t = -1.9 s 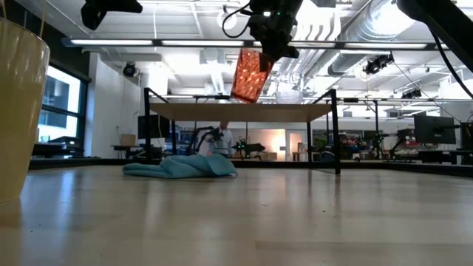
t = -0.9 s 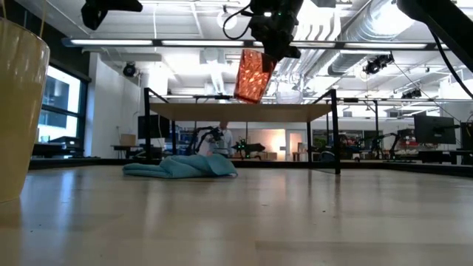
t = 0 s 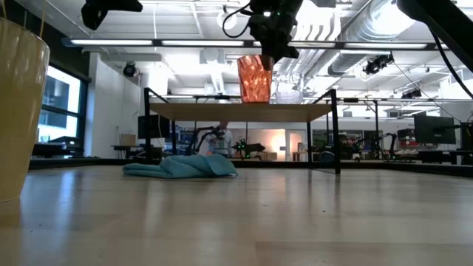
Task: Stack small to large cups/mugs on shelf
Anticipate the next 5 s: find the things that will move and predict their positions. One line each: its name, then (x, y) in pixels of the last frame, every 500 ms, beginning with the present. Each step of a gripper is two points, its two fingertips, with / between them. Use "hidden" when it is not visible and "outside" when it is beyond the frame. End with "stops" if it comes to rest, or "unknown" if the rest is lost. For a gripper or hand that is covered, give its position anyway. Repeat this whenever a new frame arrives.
shiny copper cup: (255, 79) (253, 78) (251, 79) (249, 79) (246, 79) stops
robot's left gripper: (142, 10)/(142, 10) (142, 10)/(142, 10) (142, 11)/(142, 11) (141, 12)/(141, 12) (141, 11)/(141, 11) (141, 11)/(141, 11) (141, 10)/(141, 10) (141, 10)/(141, 10) (123, 26)/(123, 26) (99, 37)/(99, 37) (48, 32)/(48, 32)
robot's right gripper: (261, 70)/(263, 71) (257, 68)/(259, 70) (249, 74)/(251, 76) (251, 75)/(252, 77) (248, 74)/(249, 76) (245, 73)/(247, 74) (245, 72)/(248, 75) (252, 58)/(255, 61) outside outside outside

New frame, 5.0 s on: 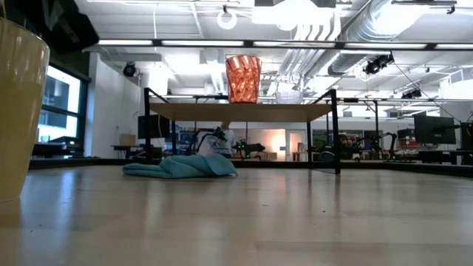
yellow mug: (16, 107) (16, 107) (16, 107) (16, 107) (16, 107) (16, 107) (16, 107) (16, 107) (24, 109) (76, 88) (128, 68)
robot's left gripper: (48, 32)/(48, 32) (22, 23)/(19, 20) (31, 33)/(3, 6) (21, 58)/outside (38, 65)/(20, 51) (37, 68)/(19, 55) (39, 77)/(20, 66) (32, 83)/(18, 76) (37, 86)/(35, 85) (94, 63)/(94, 63) (158, 34)/(157, 34)
robot's right gripper: outside (322, 5)/(323, 11) (324, 5)/(324, 12) (323, 6)/(324, 12) (324, 7)/(324, 13) (324, 7)/(324, 13) (326, 7)/(326, 13) (326, 7)/(327, 13) (328, 5)/(329, 11) (335, 1)/(335, 7) outside

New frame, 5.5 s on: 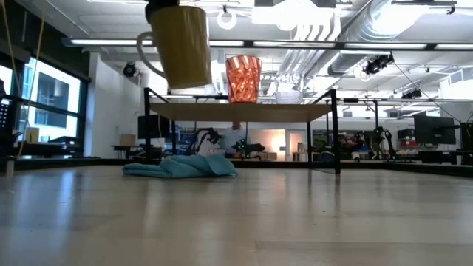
yellow mug: (180, 48) (198, 55) (197, 67) (192, 72) (194, 78) (197, 80) stops
robot's left gripper: (178, 38)/(178, 38) (191, 45)/(191, 45) (197, 51)/(197, 51) (187, 59)/(187, 59) (190, 67)/(190, 67) (192, 68)/(193, 68) (192, 69)/(193, 68) (194, 46)/(195, 45) outside outside outside

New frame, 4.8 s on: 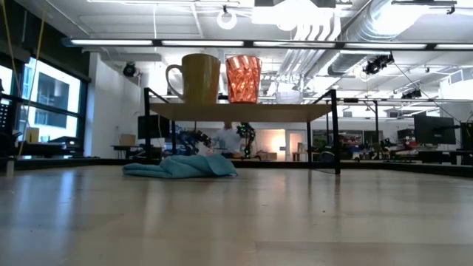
robot's left gripper: outside outside outside outside outside outside (136, 21)/(135, 17) (130, 30)/(129, 26) (129, 27)/(126, 23) (121, 40)/(116, 37) (122, 28)/(118, 26)
robot's right gripper: outside outside outside outside outside outside outside/(370, 6) (377, 21)/(372, 26) (379, 34)/(374, 37) (379, 38)/(374, 42) (379, 39)/(374, 42)

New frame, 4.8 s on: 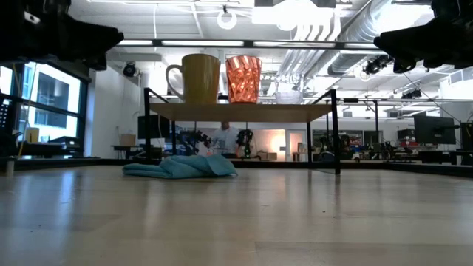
robot's left gripper: (123, 36)/(119, 34) (123, 18)/(121, 16) (121, 19)/(118, 15) (121, 26)/(117, 22) stops
robot's right gripper: (380, 38)/(374, 42) (375, 40)/(371, 42) (371, 47)/(366, 50) (373, 50)/(368, 54) (388, 37)/(380, 42) (370, 52)/(366, 57) (369, 56)/(365, 60) (372, 76)/(368, 79) stops

